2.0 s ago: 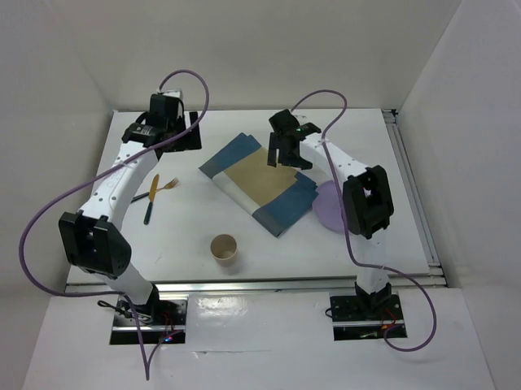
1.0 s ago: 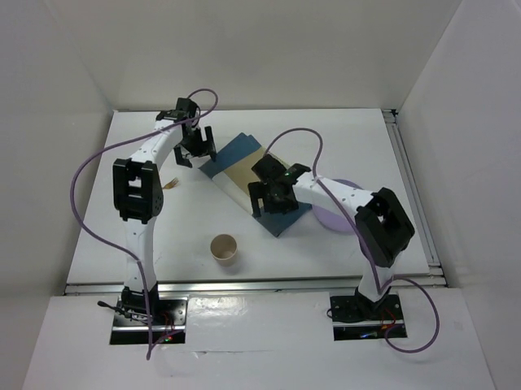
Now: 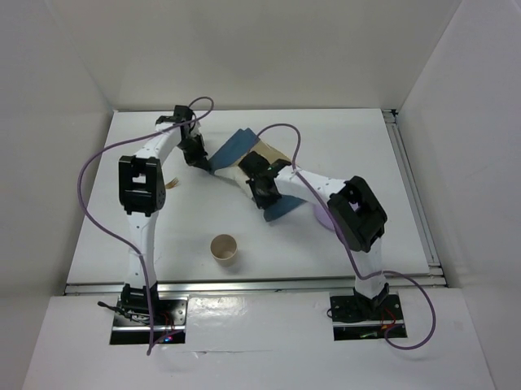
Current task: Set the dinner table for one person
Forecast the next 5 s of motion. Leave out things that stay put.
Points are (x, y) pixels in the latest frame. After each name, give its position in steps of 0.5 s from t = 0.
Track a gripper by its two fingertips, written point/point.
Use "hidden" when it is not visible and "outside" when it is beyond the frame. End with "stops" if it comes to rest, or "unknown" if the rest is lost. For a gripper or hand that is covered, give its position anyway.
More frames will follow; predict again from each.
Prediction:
blue and tan cloth placemat: (259, 173) (237, 151) (230, 164) (230, 164) (230, 164) (237, 165) (252, 170) (260, 174) (261, 174) (262, 172) (259, 163)
robot's left gripper: (209, 169)/(209, 169) (201, 156)/(204, 154) (197, 163)/(198, 162) (182, 171)/(192, 165) (185, 168)/(190, 165) (203, 156)/(203, 156) (271, 177)/(287, 181) (192, 188)/(209, 180) (198, 196)/(209, 189) (205, 191)/(205, 191) (200, 166)/(200, 166)
robot's right gripper: (265, 206)/(265, 206) (268, 158)/(284, 154) (279, 155)/(291, 153) (275, 167)/(287, 165) (285, 176)/(297, 174) (289, 168)/(302, 168) (321, 171)/(334, 175) (311, 189)/(324, 196) (299, 199)/(313, 211) (297, 202)/(308, 214) (299, 175)/(299, 175)

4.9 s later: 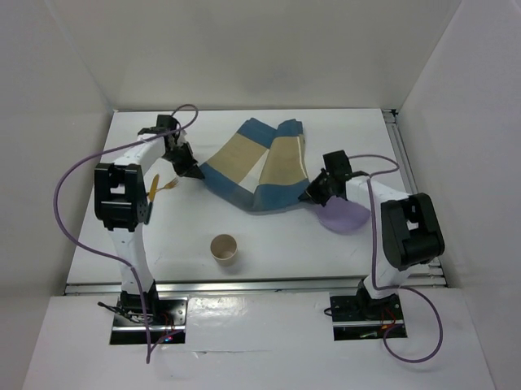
blue and tan cloth placemat: (260, 167) (246, 132) (250, 159) (245, 139) (241, 150) (239, 159) (241, 169) (244, 181) stops
robot's left gripper: (202, 176)/(202, 176) (178, 124)/(178, 124) (182, 159)/(182, 159) (181, 107)/(181, 107) (178, 173)/(188, 162) (196, 163)/(196, 163) (203, 186)/(203, 186) (208, 208)/(208, 208) (199, 185)/(206, 183) (171, 163)/(196, 155) (161, 164)/(185, 154)
robot's right gripper: (301, 197)/(301, 197) (304, 133)/(304, 133) (308, 174)/(308, 174) (301, 107)/(301, 107) (286, 185)/(297, 192) (282, 167)/(282, 167) (277, 192)/(277, 192) (289, 214)/(289, 214) (280, 189)/(280, 190) (222, 227)/(244, 218) (235, 246)/(241, 242)

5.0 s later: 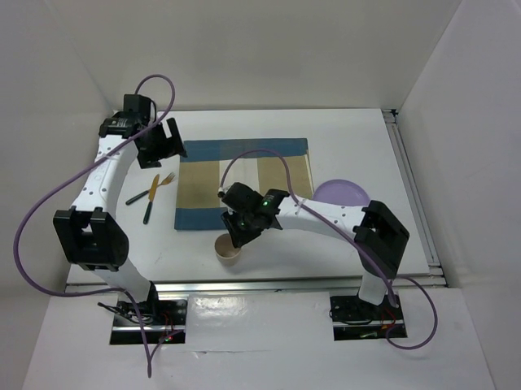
beige cup: (228, 249) (237, 202) (292, 144) stops
purple plate: (342, 206) (342, 206) (342, 206) (342, 206) (342, 206) (342, 206) (342, 206) (338, 205) (319, 164) (254, 173) (239, 179)
robot's left gripper: (161, 164)/(185, 154) (166, 165)/(190, 155) (172, 167)/(196, 158) (175, 175)/(198, 166) (176, 176)/(200, 167) (177, 177)/(201, 170) (174, 180)/(199, 172) (172, 180)/(197, 172) (167, 178)/(192, 169) (134, 192)/(156, 177) (139, 217)/(158, 203)
robot's right gripper: (235, 245)/(241, 242) (246, 192)/(247, 192) (307, 138)/(307, 138) (307, 145)/(308, 145) (295, 139)/(315, 145) (347, 151)/(363, 166) (348, 211)/(360, 229) (348, 227)/(351, 231) (357, 190)/(357, 190) (271, 183)/(271, 183) (260, 184)/(266, 187)

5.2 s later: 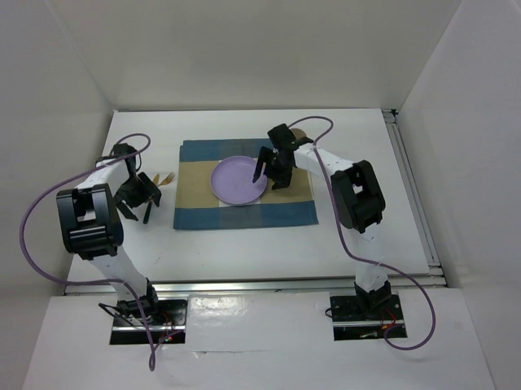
gold knife with dark handle: (151, 199) (144, 199) (179, 179) (236, 173) (287, 185) (292, 190) stops
gold fork with dark handle: (151, 190) (126, 199) hidden hidden (121, 201) (121, 201) (121, 201) (121, 200) (122, 199) (134, 191) (147, 181)
robot's left gripper: (137, 219)/(156, 205) (149, 210)/(149, 210) (167, 189)/(169, 188) (254, 182)/(257, 181) (287, 198)/(289, 197) (281, 198)/(300, 195) (182, 174)/(205, 167) (134, 188)/(135, 188) (138, 190)/(138, 190) (153, 182)/(153, 182) (156, 160)/(158, 158)
robot's right gripper: (254, 181)/(272, 188) (256, 159)/(276, 166) (266, 155)/(287, 162) (314, 154)/(334, 166) (340, 161)/(360, 175) (340, 164)/(360, 176) (338, 165)/(358, 177) (334, 171)/(354, 182) stops

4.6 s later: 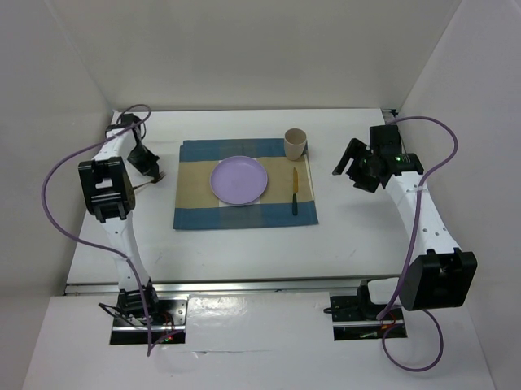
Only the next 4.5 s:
gold fork with dark handle: (140, 186) (149, 180) (149, 180) (150, 183) (158, 193) (156, 195) (150, 188) (185, 172) (201, 181) (199, 189)
robot's left gripper: (157, 177)/(157, 177) (147, 161)/(158, 153) (131, 188)/(153, 177) (132, 189)/(153, 179) (140, 203)/(161, 192) (142, 212)/(163, 202) (154, 207)/(156, 205) (187, 178)/(190, 177) (201, 201)/(204, 201) (196, 203)/(200, 203)

